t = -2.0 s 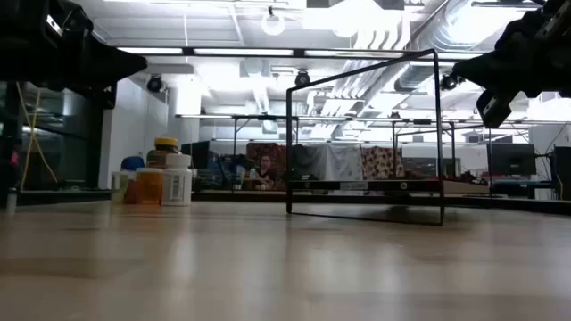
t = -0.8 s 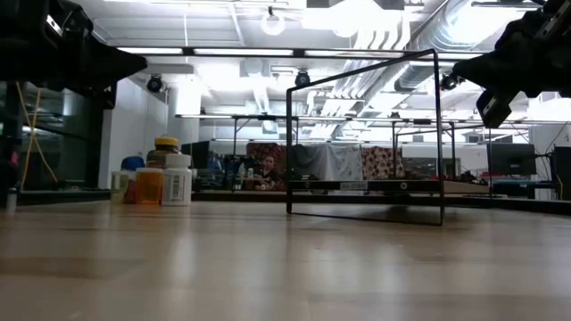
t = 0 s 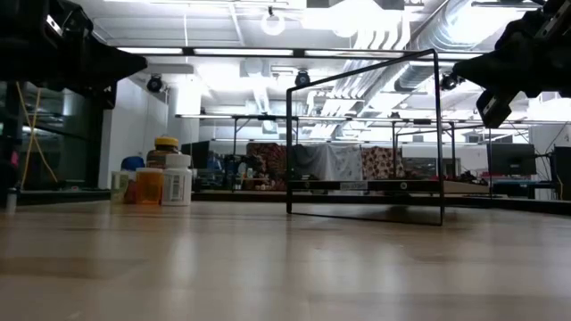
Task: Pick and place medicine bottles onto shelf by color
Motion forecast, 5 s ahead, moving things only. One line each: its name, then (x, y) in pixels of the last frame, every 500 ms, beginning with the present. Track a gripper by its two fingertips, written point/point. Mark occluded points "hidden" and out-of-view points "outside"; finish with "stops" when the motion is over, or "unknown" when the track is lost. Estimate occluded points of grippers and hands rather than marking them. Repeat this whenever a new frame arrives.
robot's right gripper: (453, 72)/(453, 72) (453, 72)/(453, 72) (453, 72)/(453, 72) (453, 72)/(453, 72) (453, 72)/(453, 72) (453, 72)/(453, 72) (453, 72)/(453, 72) (450, 73)/(450, 73) outside outside (538, 18)/(533, 56)

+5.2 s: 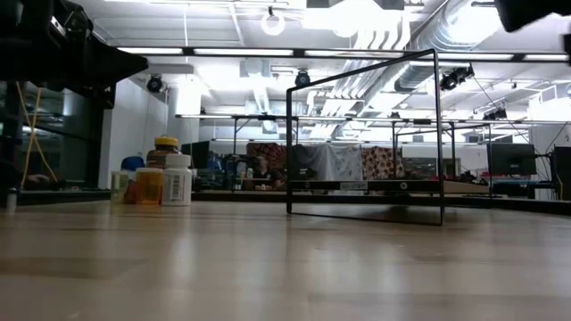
robot's right gripper: outside outside outside outside outside outside outside outside outside outside (522, 84)/(507, 105)

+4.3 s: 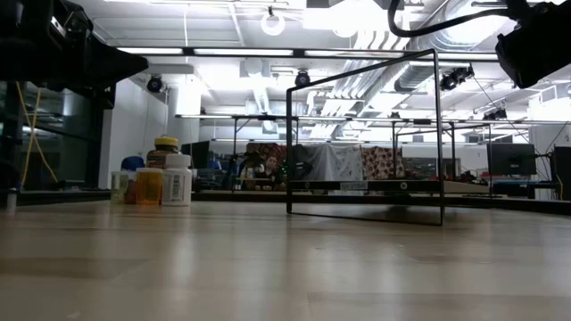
white bottle with blue-striped label: hidden hidden (416, 70) (291, 20) (300, 21) (309, 1) (309, 2) (312, 5) (314, 8) (314, 11) (374, 46)
robot's left gripper: (150, 65)/(150, 65) (150, 66)/(150, 65) (151, 68)/(151, 67) (143, 22)/(143, 21) (169, 21)/(166, 12) outside outside outside stops
robot's right gripper: outside outside (420, 24)/(404, 54) outside/(306, 5) outside/(316, 12) outside outside outside outside (336, 7)/outside (385, 40)/(393, 27)

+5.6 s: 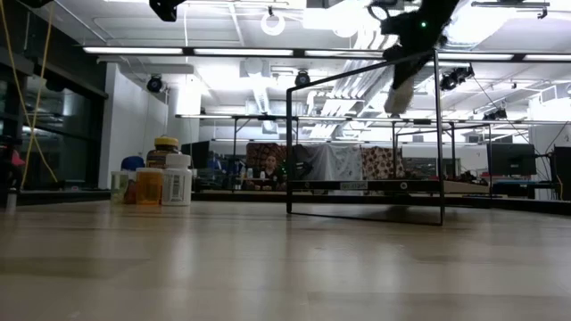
white bottle with blue-striped label: (400, 96) (418, 141) (410, 161) (407, 163) stops
robot's right gripper: (395, 88)/(403, 84) (404, 134)/(413, 131) (402, 151)/(413, 150) (397, 152)/(408, 153) (397, 152)/(409, 153) (396, 152)/(408, 152) (398, 157)/(410, 157) (396, 152)/(408, 152) (394, 151)/(407, 153) stops

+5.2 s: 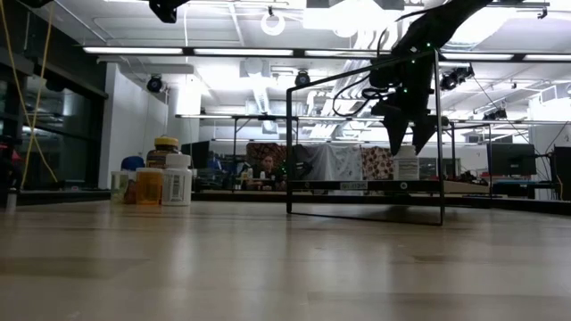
robot's left gripper: outside outside outside outside outside (211, 1)/outside (218, 70)/(227, 61) (183, 128)/(202, 129) (178, 153)/(197, 157) (174, 159)/(193, 163) (177, 162)/(196, 164)
robot's right gripper: (394, 155)/(413, 157) (391, 121)/(410, 126) (379, 54)/(383, 76) outside/(376, 28) outside/(378, 13) outside/(378, 14) outside/(377, 20) stops

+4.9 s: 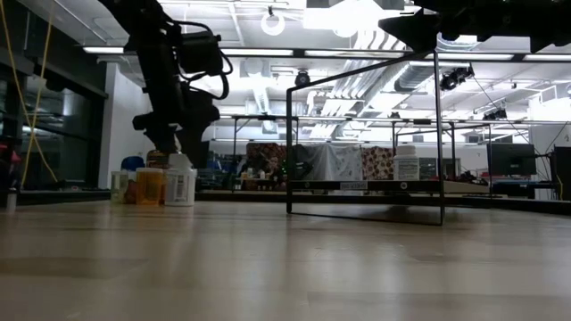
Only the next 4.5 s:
white bottle with barcode: (179, 180) (183, 180) (186, 179) (227, 130) (278, 135) (329, 140) (379, 145) (388, 146) (393, 156) (395, 159)
robot's left gripper: (176, 162)/(195, 164) (179, 161)/(194, 163) (184, 158)/(195, 159) (222, 111)/(233, 109) (279, 101)/(289, 100) (343, 106)/(353, 104) (365, 125)/(376, 125) (375, 125)/(384, 124) (380, 138)/(389, 139) (380, 137)/(389, 138)
robot's right gripper: outside/(377, 22) outside/(377, 22) outside/(377, 22) outside/(377, 24) outside/(379, 3) outside outside stops

